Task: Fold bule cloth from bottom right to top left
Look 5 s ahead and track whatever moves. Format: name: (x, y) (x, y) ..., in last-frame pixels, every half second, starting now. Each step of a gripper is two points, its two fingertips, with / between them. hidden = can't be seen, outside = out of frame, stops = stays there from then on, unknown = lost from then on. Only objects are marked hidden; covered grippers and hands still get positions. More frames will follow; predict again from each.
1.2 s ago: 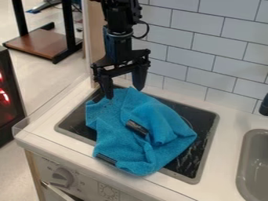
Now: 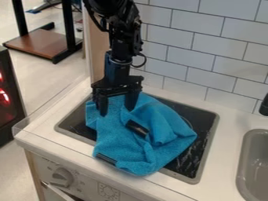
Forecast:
blue cloth: (137, 130) (137, 130) (137, 131) (137, 131) (138, 131) (138, 127) (141, 127) (144, 128) (146, 129) stops
black robot gripper: (103, 116)/(130, 111) (106, 119)/(126, 114) (109, 122)/(122, 118) (114, 124)/(121, 121) (126, 117)/(131, 115) (156, 103)/(161, 101) (186, 99)/(192, 97) (200, 103)/(206, 101) (204, 112)/(209, 109) (203, 116)/(212, 112) (196, 118)/(214, 111)

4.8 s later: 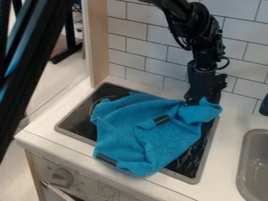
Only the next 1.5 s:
black robot gripper: (200, 118)/(214, 112) (193, 116)/(215, 107) (197, 105)/(219, 92) (204, 87)/(229, 71)

